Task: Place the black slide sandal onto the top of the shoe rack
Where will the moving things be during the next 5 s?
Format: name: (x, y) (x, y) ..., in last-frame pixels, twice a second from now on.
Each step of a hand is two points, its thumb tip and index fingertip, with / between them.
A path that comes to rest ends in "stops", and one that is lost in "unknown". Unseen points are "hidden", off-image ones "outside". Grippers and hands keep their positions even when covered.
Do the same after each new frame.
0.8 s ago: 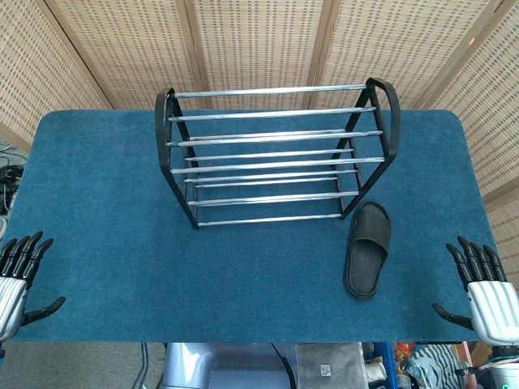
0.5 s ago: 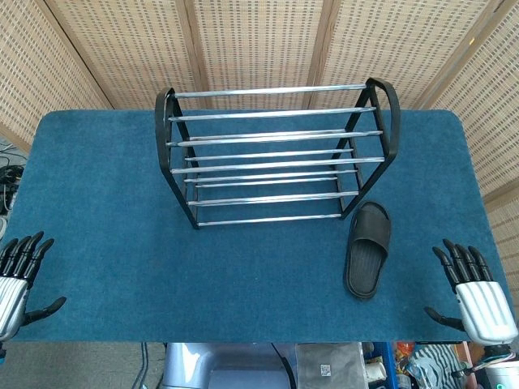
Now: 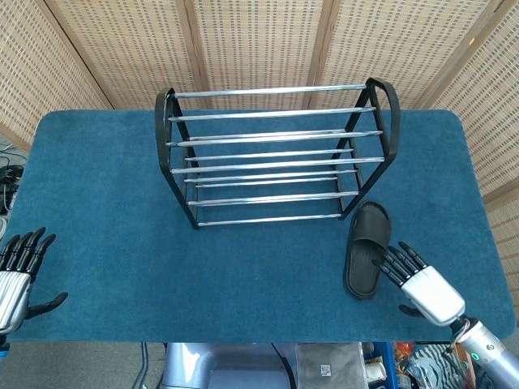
black slide sandal: (368, 250) (368, 250) (368, 250) (368, 250) (371, 251) (374, 258) (359, 285) (333, 276) (329, 222) (320, 182) (321, 159)
left robot hand: (66, 294)/(55, 236) (68, 289)/(58, 231) (70, 285)/(60, 227) (72, 284)/(62, 227) (73, 284)/(63, 227) (74, 285)/(64, 228) (72, 287)/(63, 229) (70, 285)/(61, 227) stops
right robot hand: (400, 307)/(373, 261) (376, 297)/(337, 270) (367, 289)/(336, 269) (367, 280)/(342, 264) (362, 280)/(345, 272) (367, 290)/(351, 282) (357, 326)/(337, 315) (335, 326)/(313, 315) (325, 269)/(304, 259) (312, 227)/(291, 215) (307, 206)/(288, 194)

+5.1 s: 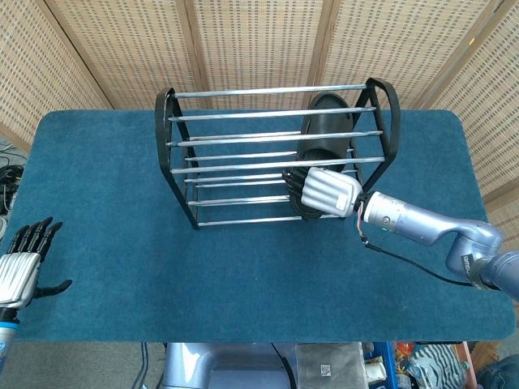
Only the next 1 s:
right robot hand: (307, 203)/(288, 190) (304, 206)/(283, 191) (313, 223)/(288, 208)

